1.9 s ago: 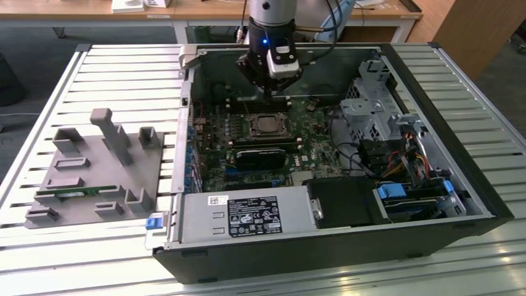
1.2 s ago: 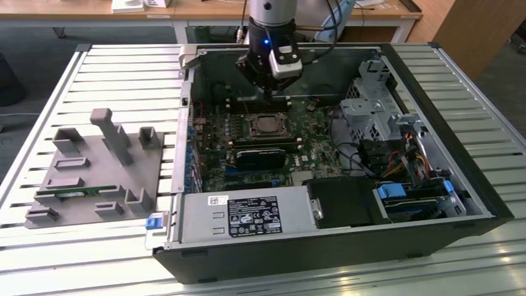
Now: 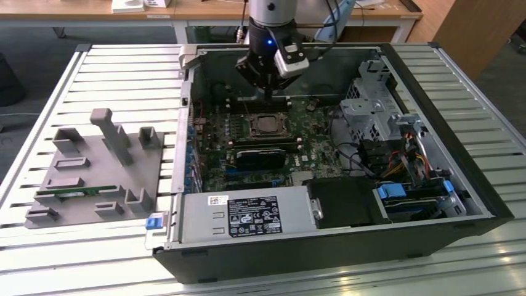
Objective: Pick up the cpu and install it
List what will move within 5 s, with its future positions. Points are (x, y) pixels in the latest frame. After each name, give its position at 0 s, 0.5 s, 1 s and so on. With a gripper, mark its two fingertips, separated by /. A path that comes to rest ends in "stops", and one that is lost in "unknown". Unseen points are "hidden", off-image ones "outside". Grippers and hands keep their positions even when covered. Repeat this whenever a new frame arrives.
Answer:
gripper: (268, 104)/(268, 104) (268, 104)/(268, 104) (268, 104)/(268, 104) (268, 104)/(268, 104) (268, 104)/(268, 104) (268, 104)/(268, 104) (268, 104)/(267, 104) (267, 104)/(267, 104) (261, 104)/(261, 104) (254, 105)/(254, 105) (254, 105)/(253, 105)

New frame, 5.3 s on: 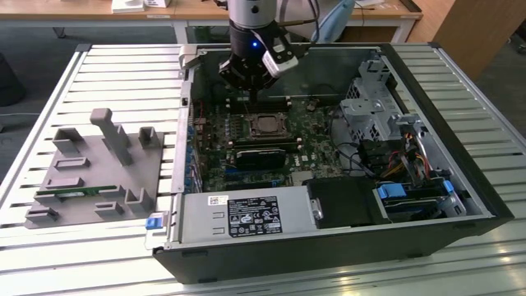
gripper: (253, 105)/(253, 105) (253, 105)/(252, 105) (250, 105)/(249, 106) (248, 106)/(248, 106) (246, 106)/(245, 106) (242, 106)/(242, 106) (240, 106)/(239, 106) (238, 106)/(237, 106) (237, 103)/(237, 103) stops

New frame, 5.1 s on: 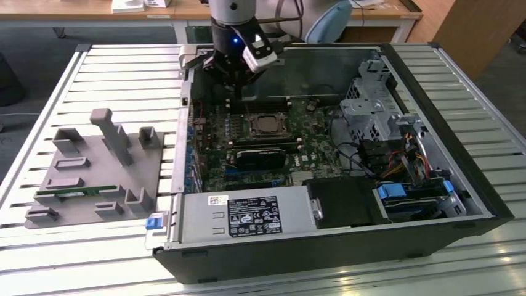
metal CPU socket lever: (247, 108) (249, 107) (254, 105) (258, 107) (262, 109) stops
gripper: (239, 101)/(239, 101) (246, 100)/(246, 100) (255, 99)/(255, 99) (261, 99)/(261, 99) (261, 99)/(261, 99) (261, 98)/(261, 98) (261, 100)/(261, 100) (262, 102)/(262, 102) (262, 103)/(262, 103) stops

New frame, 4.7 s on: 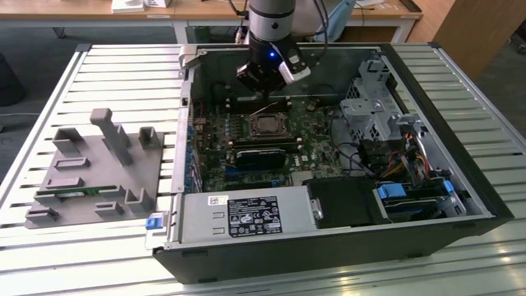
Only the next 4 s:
gripper: (265, 104)/(264, 104) (266, 105)/(266, 105) (269, 106)/(269, 106) (270, 107)/(270, 107) (271, 110)/(271, 110) stops

